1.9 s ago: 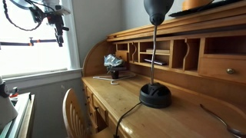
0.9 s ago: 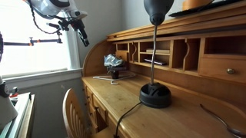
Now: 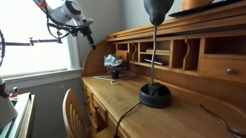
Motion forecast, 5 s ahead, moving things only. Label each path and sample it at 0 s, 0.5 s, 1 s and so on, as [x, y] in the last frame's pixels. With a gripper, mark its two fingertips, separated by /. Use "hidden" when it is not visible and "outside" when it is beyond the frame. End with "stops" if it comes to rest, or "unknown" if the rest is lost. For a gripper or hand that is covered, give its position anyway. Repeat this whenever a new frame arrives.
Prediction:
flat purple item: [117, 69] [117, 69] [117, 69] [117, 69] [117, 69] [117, 69] [118, 68] [118, 68] [118, 68] [119, 69] [122, 73]
gripper: [95, 49]/[95, 50] [100, 48]/[99, 49] [105, 51]/[103, 50] [107, 53]/[105, 53] [109, 55]/[107, 54] [111, 56]/[109, 56] [112, 58]/[111, 57] [112, 58]/[112, 58] [114, 58]/[114, 58] [113, 56]/[113, 56] [111, 53]/[112, 53]

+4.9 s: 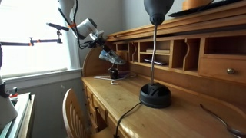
grey and blue sneaker: [111, 57] [111, 56] [111, 55] [114, 60] [117, 68] [119, 76] [119, 83] [120, 88] [121, 89] stops
gripper: [112, 54]/[112, 54] [110, 51]/[110, 51] [110, 52]/[111, 52] [113, 56]/[114, 56] [116, 64]/[117, 64] [116, 72]/[117, 72] [115, 81]/[116, 80] [113, 87]/[116, 85] [111, 79]/[118, 76] [110, 69]/[115, 66] [111, 66]/[112, 64]

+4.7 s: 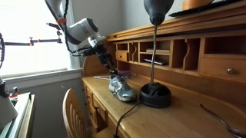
black mug: [113, 74] [113, 74] [113, 74] [113, 74] [113, 74] [114, 74] [114, 73] [114, 72] [112, 68] [112, 66] [112, 64]
gripper: [110, 68]/[113, 65] [113, 66]/[112, 64] [116, 67]/[113, 65] [118, 69]/[114, 68] [119, 72]/[115, 71] [119, 73]/[118, 73] [118, 73]/[118, 73] [117, 69]/[117, 69] [115, 65]/[115, 65] [114, 63]/[114, 62] [114, 63]/[114, 63]

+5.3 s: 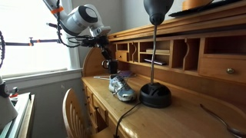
black mug: [111, 67] [112, 69] [113, 70] [112, 71] [113, 71] [115, 72] [116, 74] stops
gripper: [113, 66]/[113, 66] [113, 68]/[113, 67] [113, 69]/[114, 68] [112, 68]/[113, 68] [113, 69]/[113, 69] [116, 71]/[116, 70] [117, 73]/[117, 73] [118, 75]/[118, 74] [118, 75]/[118, 75] [115, 76]/[118, 74] [114, 70]/[118, 68]

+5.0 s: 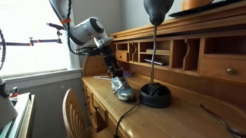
gripper: [114, 70]/[118, 68] [113, 63]/[115, 61] [113, 58]/[111, 57] [112, 63]/[108, 64] [114, 67]/[108, 69] [117, 69]/[111, 72] [120, 71]/[114, 75] [120, 71]/[115, 75] [119, 69]/[114, 73] [118, 69]/[113, 73] [117, 69]/[113, 73]

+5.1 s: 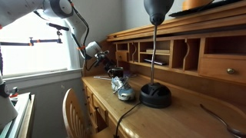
gripper: [117, 69]/[113, 73] [117, 70]/[113, 74] [118, 70]/[113, 75] [118, 71]/[113, 76] stops

